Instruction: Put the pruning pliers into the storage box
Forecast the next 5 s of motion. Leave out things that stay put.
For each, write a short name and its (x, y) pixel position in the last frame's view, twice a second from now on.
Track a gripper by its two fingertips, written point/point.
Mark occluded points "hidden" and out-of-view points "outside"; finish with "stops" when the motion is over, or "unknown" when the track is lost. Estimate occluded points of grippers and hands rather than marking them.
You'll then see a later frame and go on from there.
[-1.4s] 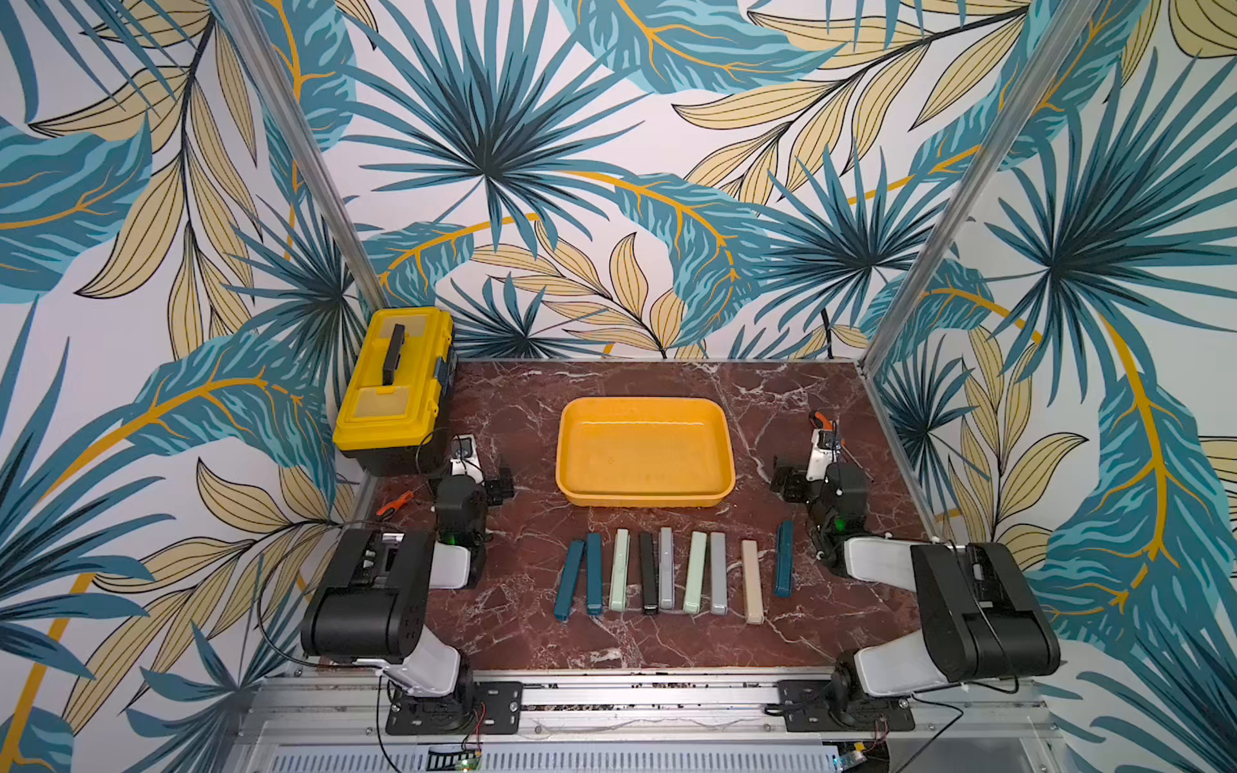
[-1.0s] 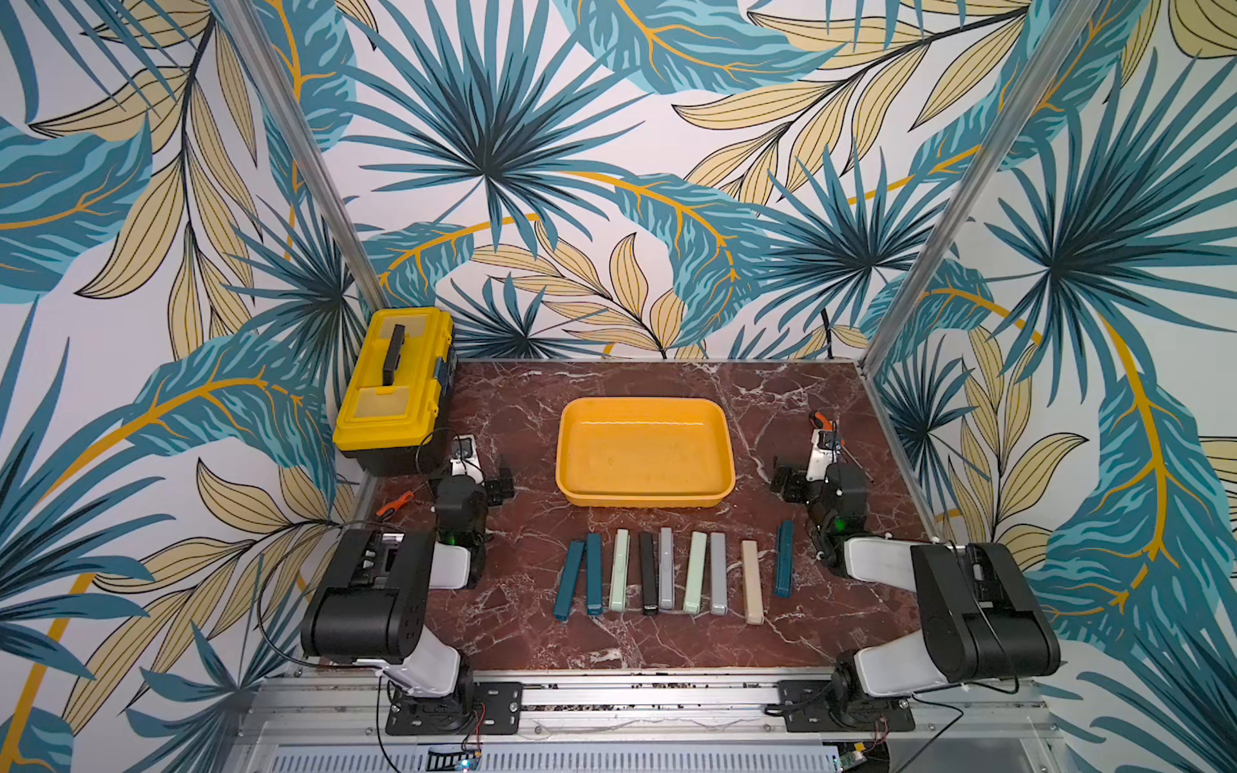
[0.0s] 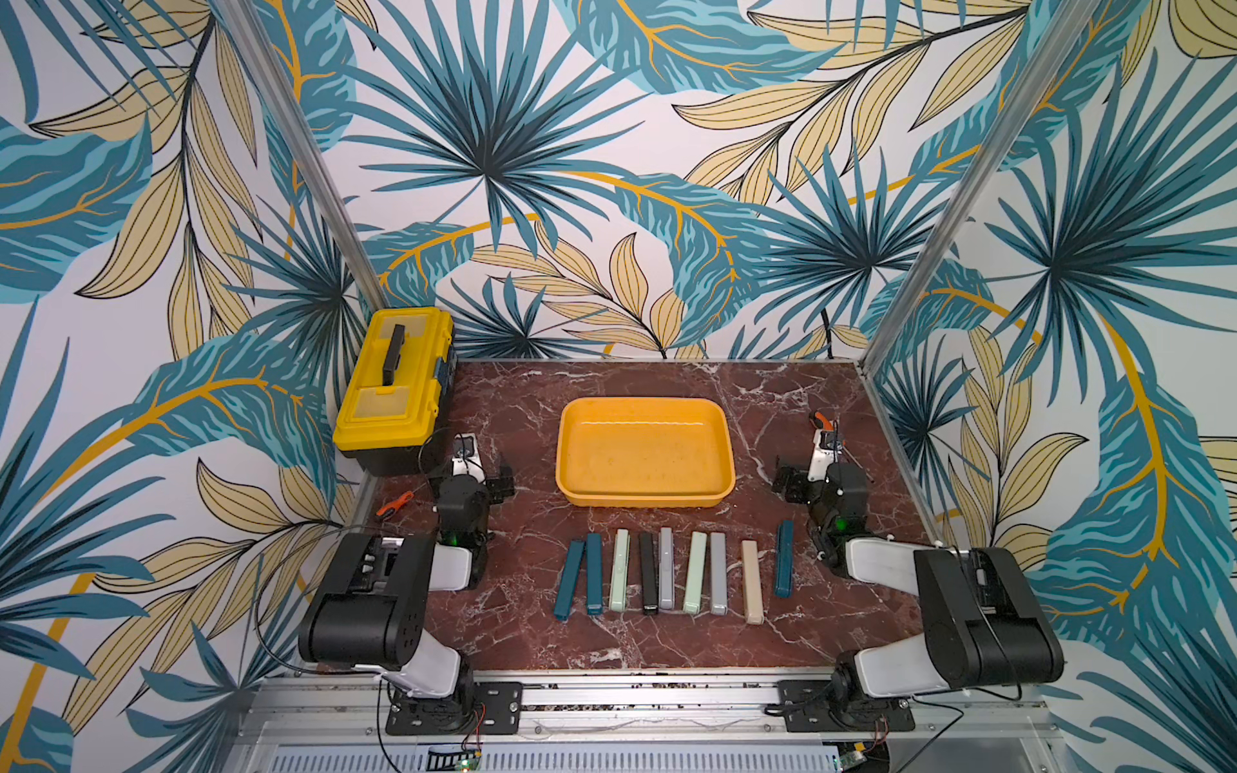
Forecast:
left gripper: (445, 464)/(504, 464) (464, 475)/(517, 475) (483, 486)/(530, 486) (515, 528)/(555, 528) (528, 566)/(567, 568) (538, 590)/(576, 592) (544, 591)/(582, 593) (550, 590)/(587, 592) (556, 586)/(580, 588) (557, 584)/(580, 586) (558, 573)/(581, 575)
right gripper: (779, 462)/(841, 462) (789, 459)/(828, 448) (798, 455)/(815, 434) (798, 455)/(805, 429) (792, 460)/(796, 435) (788, 464)/(789, 439) (786, 465)/(786, 440) stops

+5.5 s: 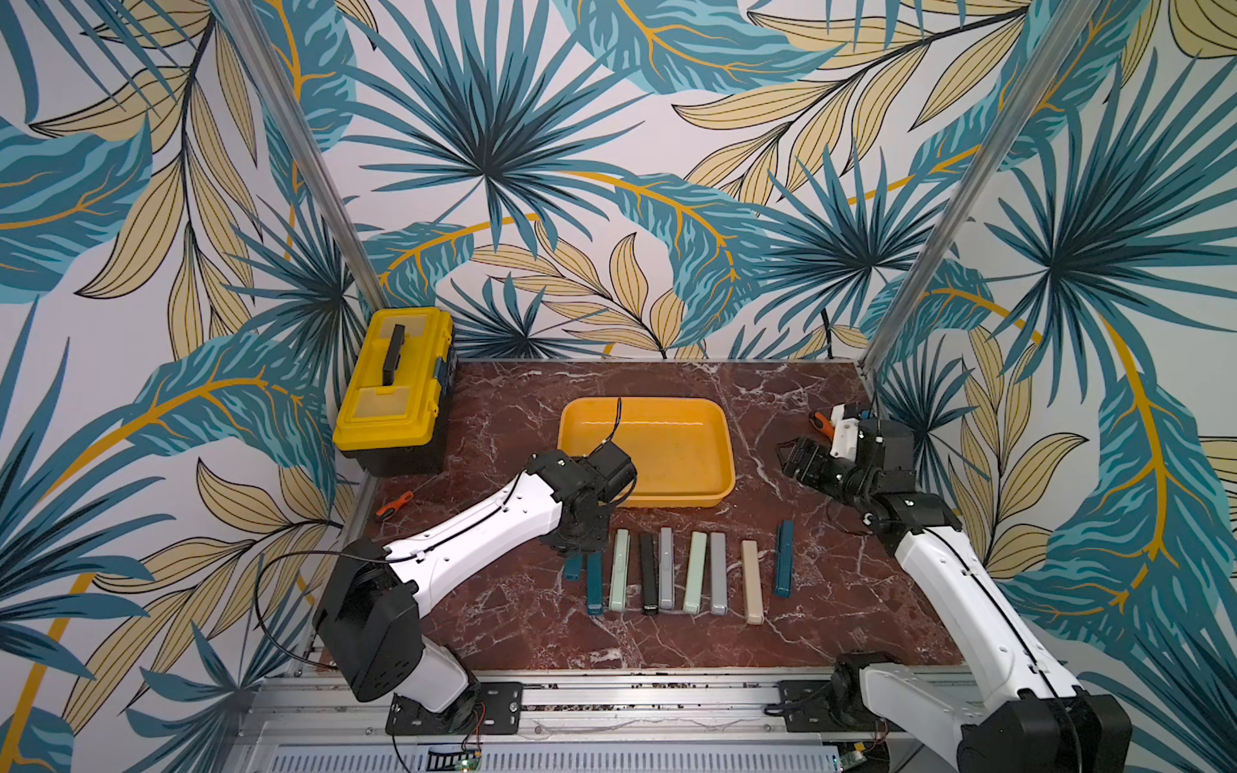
teal pruning pliers: (576, 541) (584, 470) (593, 441) (591, 448) (590, 451) stops
left gripper: (564, 547)/(588, 549) (572, 470)/(595, 472) (582, 439)/(605, 441) (579, 447)/(602, 449) (578, 451)/(601, 453) (576, 455)/(597, 457) (574, 457)/(596, 459) (573, 458)/(597, 460) (571, 444)/(597, 446) (569, 450)/(596, 452) (562, 506)/(591, 508)

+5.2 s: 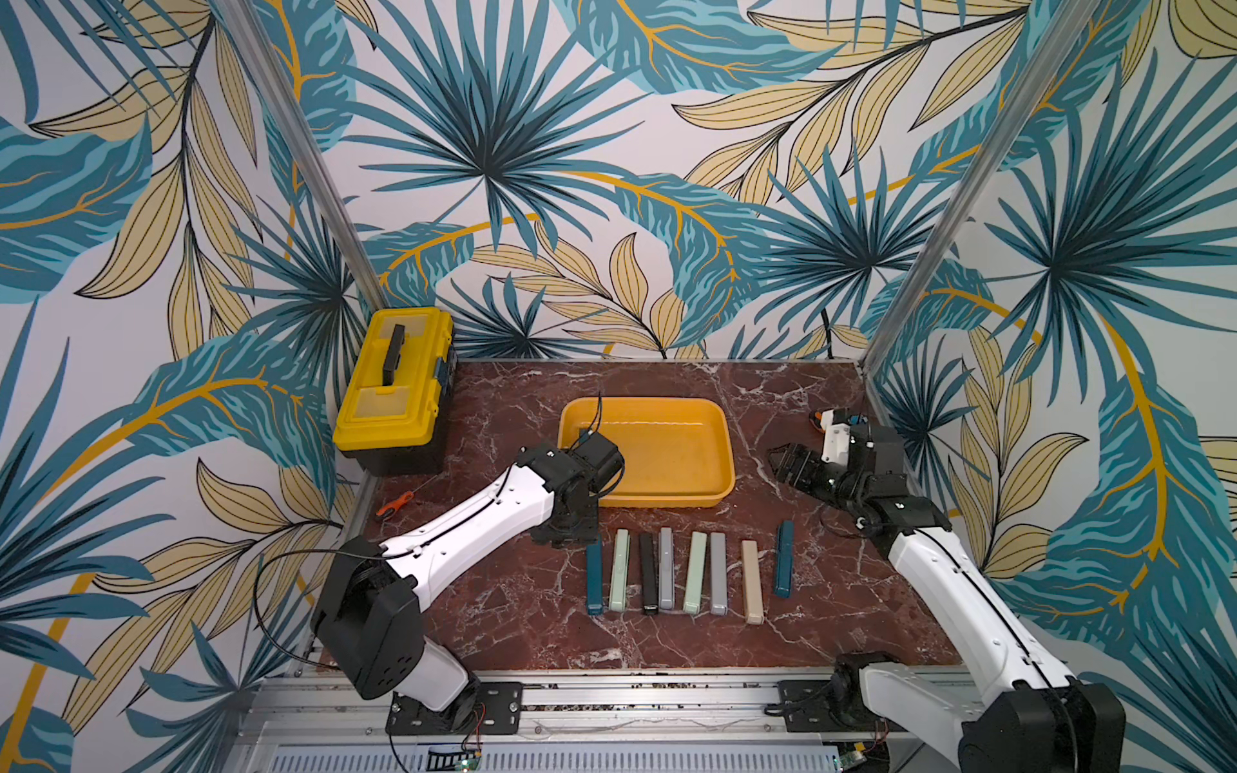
teal pruning pliers: (593, 574) (593, 574) (594, 574) (597, 574) (596, 571) (603, 528) (603, 486) (603, 444) stops
left gripper: (559, 541)/(588, 543) (578, 564)/(609, 566) (578, 572)/(609, 574) (584, 574)/(611, 574) (584, 571)/(607, 571) (591, 528)/(615, 528) (592, 483)/(615, 484) (593, 439)/(615, 441) (597, 443)/(618, 444) stops

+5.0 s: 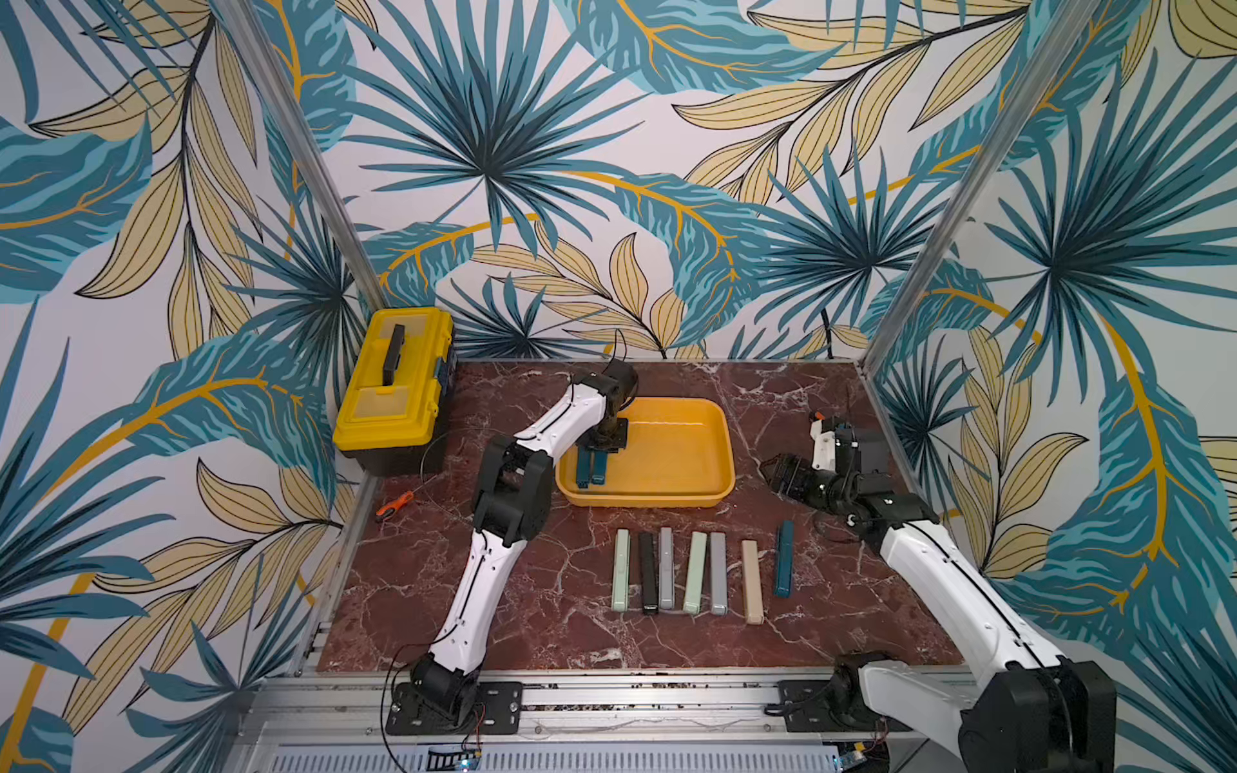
left gripper: (591, 450)/(613, 452) (590, 450)/(611, 452) (590, 450)/(613, 452) (588, 445)/(613, 447) (590, 430)/(617, 432) (594, 457)/(622, 459) (600, 529)/(629, 531) (605, 564)/(634, 566) (607, 574)/(635, 574) (608, 576)/(631, 576) (610, 562)/(633, 562)

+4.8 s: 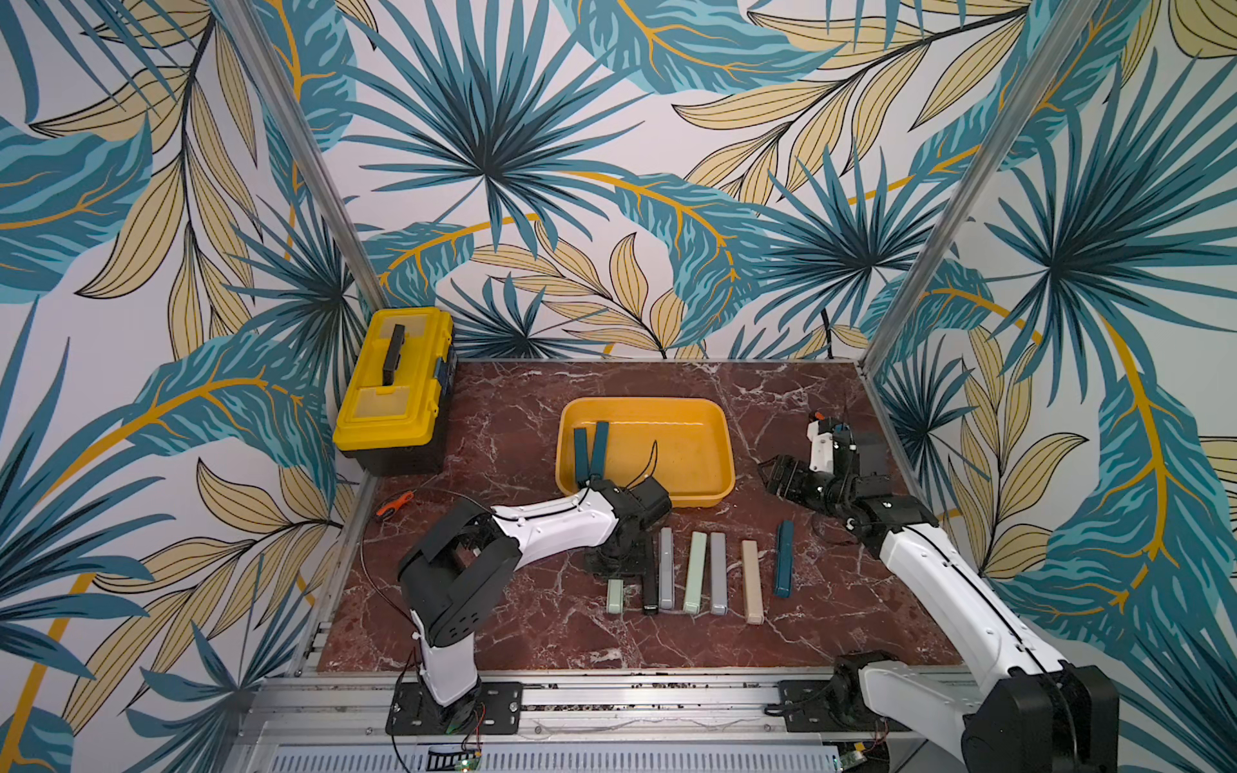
pale green pruning pliers: (617, 574) (632, 528) (632, 466) (627, 464) (623, 462) stops
left gripper: (605, 578)/(628, 578) (620, 530)/(644, 530) (620, 466)/(644, 468) (617, 464)/(639, 466) (613, 463)/(635, 465) (609, 462)/(630, 464) (607, 461)/(631, 463) (605, 460)/(632, 462) (595, 464)/(624, 465) (593, 507)/(624, 509) (613, 552)/(644, 553)

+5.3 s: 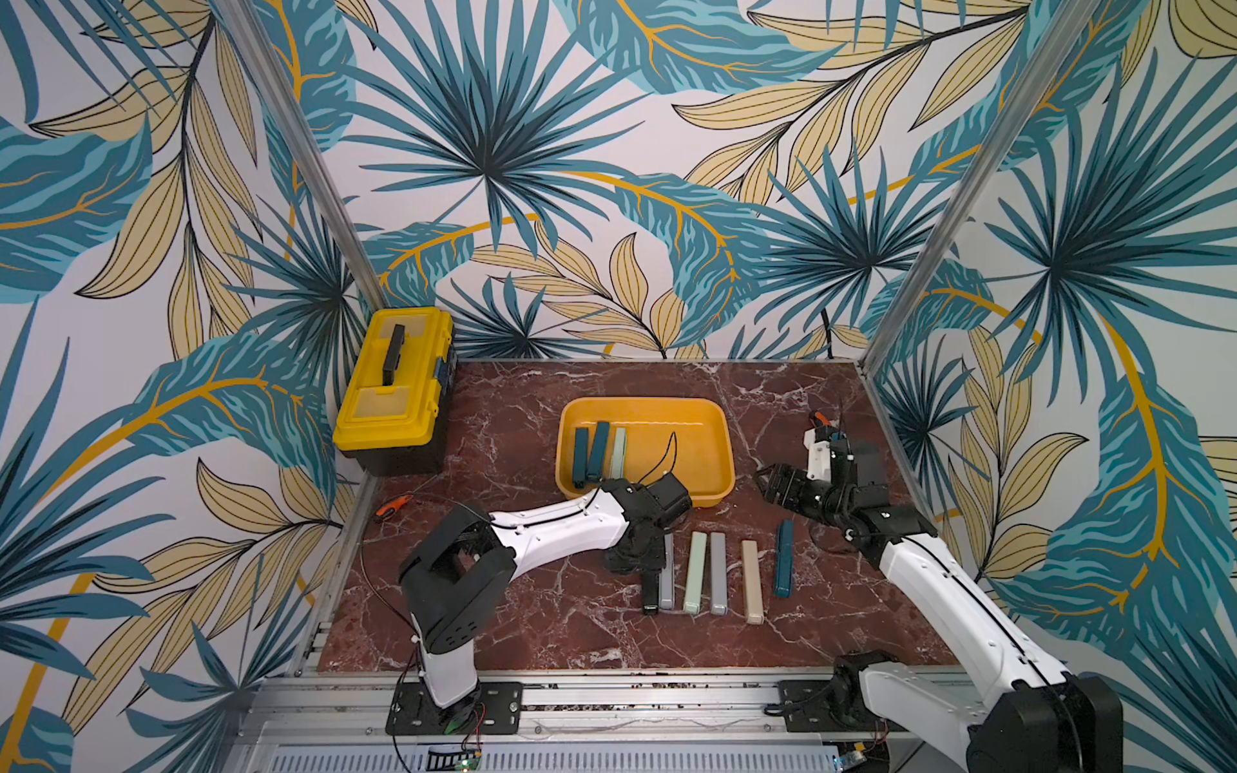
black pruning pliers: (647, 574) (649, 572) (648, 572) (645, 572) (641, 571) (640, 561) (641, 518) (644, 458) (635, 451) (633, 461) (632, 462)
left gripper: (626, 570)/(657, 570) (631, 567)/(661, 567) (632, 564)/(661, 564) (632, 565)/(658, 565) (630, 567)/(653, 567) (628, 558)/(651, 558) (630, 513)/(653, 513) (632, 450)/(655, 450) (624, 446)/(647, 446) (624, 455)/(645, 455) (622, 458)/(644, 458)

